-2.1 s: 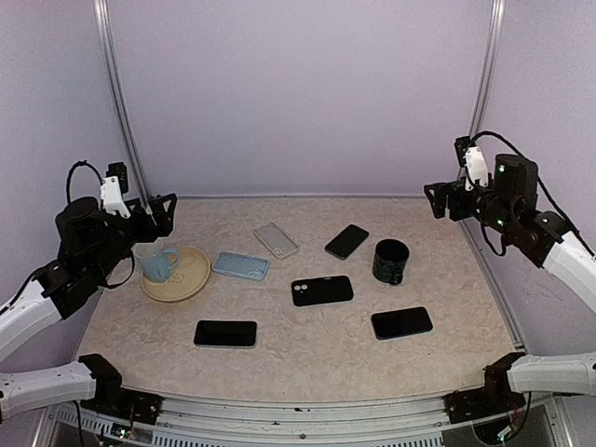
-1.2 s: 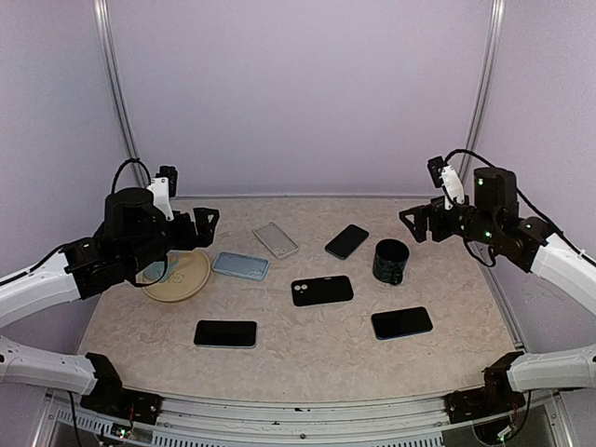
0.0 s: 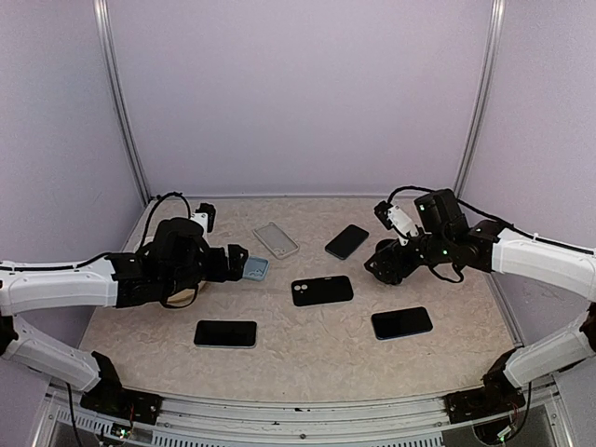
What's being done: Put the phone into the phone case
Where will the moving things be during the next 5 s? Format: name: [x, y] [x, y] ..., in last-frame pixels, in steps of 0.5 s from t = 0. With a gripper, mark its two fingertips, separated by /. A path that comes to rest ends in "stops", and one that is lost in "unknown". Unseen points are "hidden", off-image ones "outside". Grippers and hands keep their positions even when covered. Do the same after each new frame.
robot's left gripper: [210, 252]/[247, 253] [254, 268]/[288, 284] [322, 272]/[343, 302] [358, 292]/[367, 326] [371, 303]/[378, 336] [373, 309]/[380, 341] [375, 310]/[382, 342] [376, 311]/[384, 339] [369, 313]/[377, 334] [366, 311]/[376, 342] [368, 310]/[377, 339]
robot's right gripper: [366, 267]/[393, 246] [369, 268]/[398, 250] [389, 273]/[423, 267] [403, 288]/[437, 291] [406, 296]/[438, 302] [402, 304]/[433, 311] [398, 308]/[429, 315] [393, 307]/[423, 314] stops

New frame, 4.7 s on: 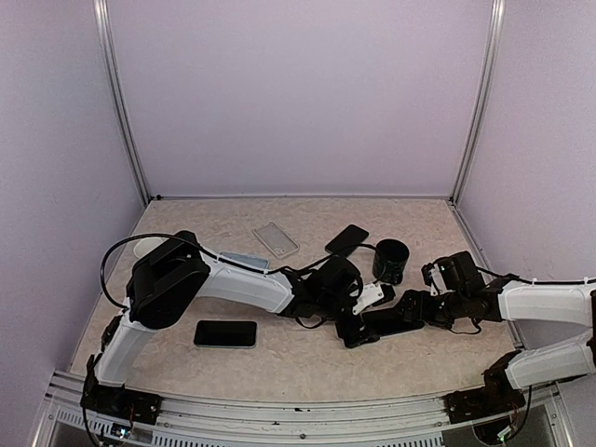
black phone with blue edge: [393, 321] [393, 321] [393, 321] [389, 321] [383, 322] [378, 323] [376, 324] [373, 326] [371, 329] stops
robot's left gripper: [366, 310]/[377, 341] [369, 313]/[377, 339] [370, 315]/[376, 339] [365, 313]/[373, 337] [357, 315]/[365, 340] [354, 314]/[362, 339] [355, 311]/[362, 336] [355, 312]/[363, 337] [346, 321]/[353, 346] [344, 324]/[351, 348] [345, 322]/[354, 351]
robot's right gripper: [394, 310]/[423, 317] [393, 310]/[422, 317] [393, 310]/[422, 317] [394, 309]/[423, 315] [393, 304]/[422, 309] [390, 306]/[419, 310] [389, 303]/[417, 307] [387, 310]/[415, 312] [384, 310]/[410, 312] [379, 314]/[404, 315] [379, 315]/[404, 316]

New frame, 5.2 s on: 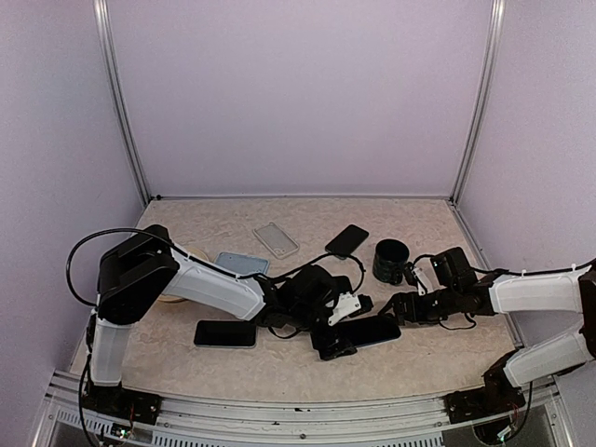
black phone with blue edge: [370, 330] [370, 331] [370, 330] [371, 332] [372, 332] [372, 332] [372, 331] [370, 331] [366, 330] [367, 324] [372, 317]
robot's left gripper: [344, 319]/[354, 353] [354, 316]/[363, 349] [357, 319]/[364, 345] [356, 322]/[364, 344] [351, 319]/[360, 349] [350, 319]/[360, 353] [353, 323]/[359, 349] [351, 322]/[358, 347] [346, 322]/[353, 348] [347, 311]/[355, 338] [350, 307]/[358, 335]
robot's right gripper: [379, 316]/[404, 317] [376, 316]/[401, 317] [376, 316]/[401, 317] [378, 316]/[403, 317] [379, 317]/[405, 317] [379, 316]/[405, 317] [378, 313]/[404, 314] [378, 314]/[404, 315] [376, 312]/[400, 314] [374, 310]/[397, 312] [371, 308]/[387, 312]

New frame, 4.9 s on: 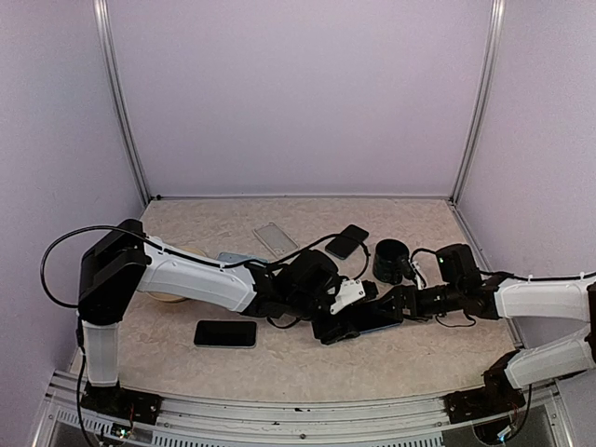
black phone with blue edge: [371, 318] [374, 317] [375, 319] [374, 319] [373, 318] [375, 313] [361, 287] [344, 275] [336, 273] [332, 274] [327, 277]
robot's left gripper: [349, 307]/[357, 335] [351, 307]/[358, 335] [353, 308]/[359, 338] [352, 309]/[357, 339] [348, 295]/[357, 336] [329, 272]/[349, 305] [298, 256]/[330, 276] [265, 248]/[298, 252] [263, 255]/[294, 252] [268, 268]/[297, 261] [278, 279]/[305, 271]
robot's right gripper: [372, 308]/[391, 311] [370, 307]/[382, 313] [369, 312]/[376, 318] [371, 317]/[373, 319] [372, 318]/[373, 318] [374, 314]/[375, 315] [363, 286]/[364, 287] [344, 270]/[345, 271] [334, 267]/[336, 268] [332, 270]/[333, 271] [327, 273]/[328, 274]

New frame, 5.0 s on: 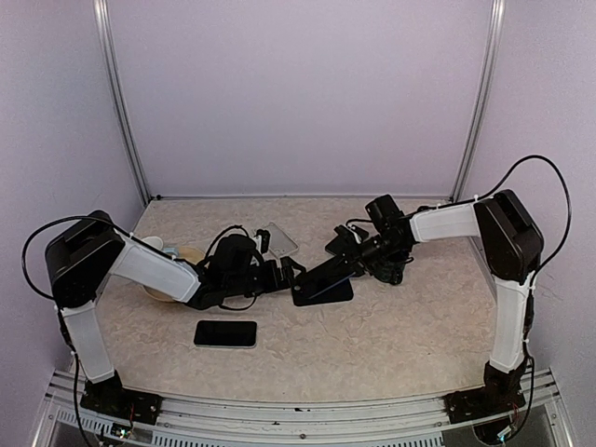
black phone with blue edge: [327, 277] [326, 278] [325, 280] [324, 282] [323, 283] [322, 283] [321, 284] [319, 285] [317, 286] stops
black phone case: [322, 291] [322, 291] [322, 292] [321, 292] [321, 292] [320, 292] [319, 292] [317, 293] [315, 295] stops
robot's left gripper: [278, 279]/[305, 271] [283, 285]/[309, 276] [286, 288]/[312, 279] [291, 290]/[316, 282] [290, 293]/[316, 286] [291, 294]/[316, 286] [289, 293]/[315, 285] [284, 287]/[308, 278] [276, 283]/[301, 273] [276, 285]/[301, 274] [278, 292]/[302, 281]
robot's right gripper: [327, 273]/[328, 274] [325, 276]/[326, 277] [325, 280]/[325, 281] [323, 281]/[324, 283] [322, 283]/[323, 284] [319, 284]/[320, 285] [318, 284]/[319, 286] [315, 286]/[315, 287] stops

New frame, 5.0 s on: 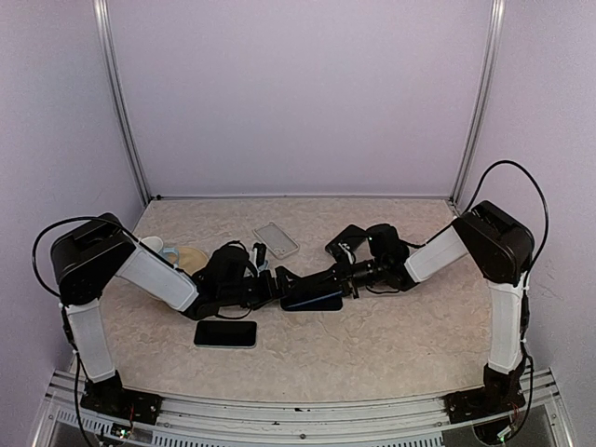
black phone with blue edge: [314, 288] [312, 286] [312, 285] [312, 281] [312, 279] [314, 278] [313, 278] [313, 278] [313, 276] [314, 271] [314, 264]
black phone case: [311, 298] [310, 296] [310, 296] [310, 293] [312, 286] [314, 283] [313, 282] [312, 283] [313, 280] [314, 274] [314, 267]
robot's left gripper: [278, 293]/[302, 281] [289, 294]/[308, 283] [293, 293]/[306, 284] [296, 290]/[304, 283] [299, 286]/[302, 282] [301, 284]/[303, 281] [301, 283]/[302, 280] [300, 283]/[301, 282] [300, 281]/[301, 280] [300, 274]/[301, 273] [299, 267]/[299, 266]
robot's right gripper: [312, 287]/[313, 288] [312, 285]/[312, 286] [313, 285]/[314, 286] [313, 281]/[314, 282] [314, 278]/[314, 279] [315, 277]/[315, 280] [315, 275]/[316, 279] [324, 270]/[327, 276] [336, 265]/[340, 271] [343, 258]/[347, 261] [350, 258]/[352, 260]

